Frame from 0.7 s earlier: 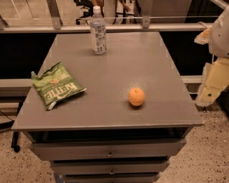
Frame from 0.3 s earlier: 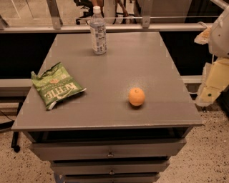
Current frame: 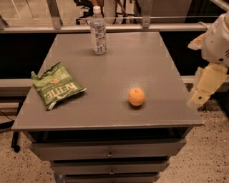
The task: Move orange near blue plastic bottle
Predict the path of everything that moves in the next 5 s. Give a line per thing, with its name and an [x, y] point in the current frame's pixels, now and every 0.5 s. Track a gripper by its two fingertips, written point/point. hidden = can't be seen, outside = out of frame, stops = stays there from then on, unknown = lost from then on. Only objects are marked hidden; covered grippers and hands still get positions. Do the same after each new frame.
orange: [137, 97] [137, 97] [137, 97] [137, 97] [137, 97] [137, 97] [138, 94] [139, 91] [136, 88] [130, 78] [124, 59]
robot gripper: [191, 105]/[189, 46] [169, 111]/[171, 61] [154, 115]/[158, 69] [143, 118]/[148, 74] [136, 117]/[143, 78] [133, 111]/[139, 83] [135, 102]/[138, 85] [136, 98]/[139, 84] [132, 95]/[136, 81] [126, 85]/[130, 71] [121, 66]/[124, 53]

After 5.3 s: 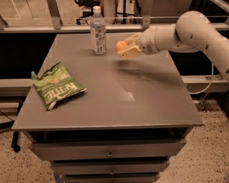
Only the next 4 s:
orange: [122, 48] [118, 47] [114, 46] [111, 46] [109, 45] [109, 48] stops
robot gripper: [118, 54]/[121, 42] [114, 53]/[118, 42] [111, 52]/[114, 41] [108, 52]/[111, 41] [105, 51]/[109, 40] [104, 58]/[118, 36] [105, 62]/[121, 35] [118, 62]/[134, 34] [138, 63]/[154, 31]

